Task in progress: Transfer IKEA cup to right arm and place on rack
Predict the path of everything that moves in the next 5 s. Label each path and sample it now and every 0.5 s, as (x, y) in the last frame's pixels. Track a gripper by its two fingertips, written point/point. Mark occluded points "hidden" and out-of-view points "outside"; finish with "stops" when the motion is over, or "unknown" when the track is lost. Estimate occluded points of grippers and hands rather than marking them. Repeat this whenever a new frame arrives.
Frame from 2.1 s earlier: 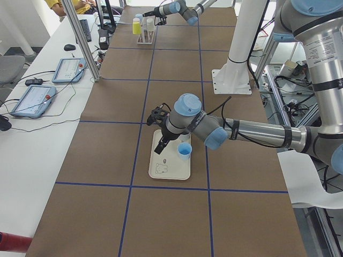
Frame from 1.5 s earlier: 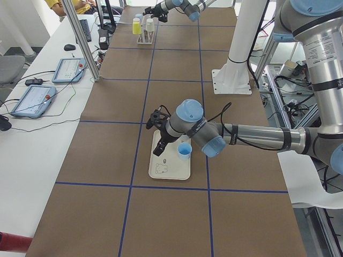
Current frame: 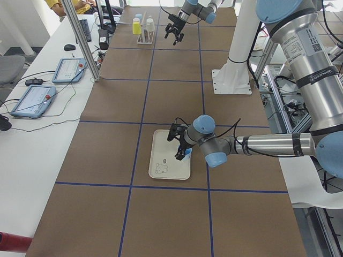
blue cup: (184, 152) (184, 151) (183, 149) (180, 139) (177, 126) (175, 99) (172, 60) (174, 54) (177, 54) (178, 55) (180, 56)
robot's left gripper: (177, 157)/(181, 143) (179, 159)/(182, 148) (181, 153)/(181, 153) (176, 149)/(177, 149) (175, 125)/(175, 125) (171, 91)/(171, 90) (173, 65)/(174, 65) (176, 60)/(176, 60) (178, 62)/(178, 61) (181, 63)/(181, 63) (182, 64)/(182, 64)
robot's right gripper: (174, 45)/(166, 38) (174, 45)/(167, 39) (175, 46)/(167, 39) (177, 51)/(168, 45) (179, 61)/(169, 56) (183, 63)/(173, 60) (187, 63)/(176, 61) stops

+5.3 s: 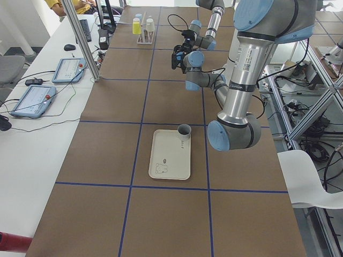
blue cup: (181, 57) (181, 57) (181, 56) (180, 56) (179, 55) (175, 54) (169, 47) (163, 36) (157, 25) (153, 13) (152, 10)
robot's left gripper: (182, 64)/(182, 64) (182, 64)/(182, 63) (182, 64)/(182, 64) (182, 64)/(182, 64) (182, 63)/(182, 61) (177, 70)/(177, 56) (171, 82)/(172, 69) (166, 109)/(170, 96) (161, 126)/(168, 114) stops
robot's right gripper: (188, 61)/(176, 58) (189, 61)/(177, 58) (189, 61)/(177, 58) (188, 61)/(177, 58) (184, 61)/(176, 59) (181, 60)/(173, 57) (175, 54)/(166, 51) (165, 46)/(157, 42) (162, 26)/(154, 22) (156, 8)/(149, 6) (155, 6)/(148, 5)

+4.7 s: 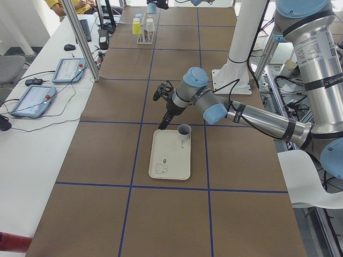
blue cup: (152, 8) (152, 12) (152, 15) (152, 18) (151, 20) (151, 21) (151, 22) (150, 24) (149, 27) stops
robot's left gripper: (160, 128)/(168, 115) (160, 128)/(168, 115) (160, 127)/(168, 115) (160, 127)/(168, 114) (160, 126)/(167, 113) (160, 127)/(167, 114) (160, 127)/(167, 114) (160, 128)/(167, 115) (160, 128)/(167, 115) (158, 135)/(164, 121) (169, 133)/(172, 119)
robot's right gripper: (155, 4)/(148, 2) (155, 8)/(148, 7) (154, 10)/(147, 10) (152, 15)/(146, 14) (153, 15)/(146, 14) (153, 15)/(146, 15) (153, 16)/(147, 16) (153, 18)/(147, 19) (153, 18)/(144, 19) (155, 23)/(146, 20) (165, 30)/(156, 23)

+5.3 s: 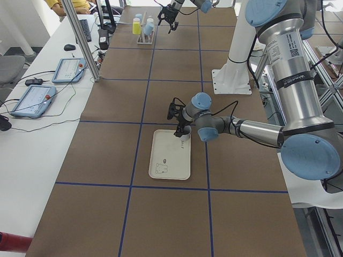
grey cup: (184, 132) (184, 131) (184, 130) (183, 127) (180, 111) (176, 78) (177, 66) (178, 55) (179, 54) (181, 55) (183, 56)
robot's left gripper: (175, 134)/(178, 120) (179, 142)/(181, 129) (181, 139)/(183, 133) (182, 134)/(182, 134) (179, 120)/(179, 119) (177, 84)/(177, 84) (180, 64)/(180, 63) (179, 59)/(179, 59) (182, 60)/(182, 59) (186, 60)/(186, 60) (185, 62)/(185, 62)
robot's right gripper: (169, 32)/(159, 25) (170, 34)/(161, 27) (170, 34)/(161, 27) (172, 36)/(162, 29) (174, 48)/(163, 42) (180, 59)/(169, 54) (186, 61)/(174, 58) (189, 61)/(177, 58) stops

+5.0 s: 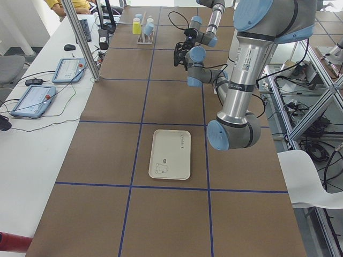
grey cup: (183, 56) (183, 55) (182, 55) (178, 52) (171, 46) (163, 41) (162, 29) (160, 17) (158, 5) (154, 7) (151, 8)
robot's left gripper: (185, 62)/(185, 62) (185, 62)/(185, 62) (185, 62)/(185, 62) (184, 68)/(184, 56) (178, 81)/(178, 68) (172, 106)/(175, 93) (164, 129)/(170, 116) (162, 133)/(169, 120) (162, 132)/(168, 118) stops
robot's right gripper: (191, 60)/(179, 57) (191, 60)/(179, 57) (189, 61)/(180, 59) (189, 61)/(180, 59) (178, 56)/(170, 53) (168, 44)/(161, 39) (163, 24)/(156, 20) (162, 8)/(156, 6) (160, 1)/(154, 1) (155, 3)/(149, 3) (151, 3)/(146, 4)

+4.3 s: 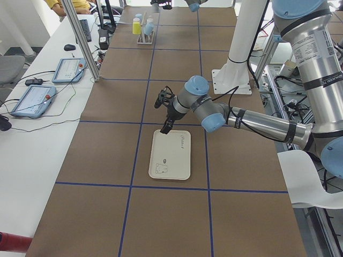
grey cup: (155, 7) (152, 8) (150, 9) (150, 11) (150, 12) (150, 14) (150, 15) (150, 16) stops
robot's left gripper: (162, 132)/(168, 118) (162, 131)/(167, 118) (161, 133)/(167, 119) (161, 133)/(167, 119) (161, 133)/(167, 119) (161, 132)/(167, 118) (161, 132)/(167, 118) (160, 130)/(166, 116) (159, 129)/(167, 116) (162, 133)/(173, 122) (164, 152)/(172, 137)
robot's right gripper: (157, 4)/(152, 3) (152, 3)/(147, 3) (151, 4)/(146, 4) (152, 5)/(147, 6) (152, 7)/(147, 8) (153, 9)/(147, 10) (154, 10)/(147, 11) (151, 11)/(144, 11) (151, 11)/(143, 8) (157, 4)/outside outside

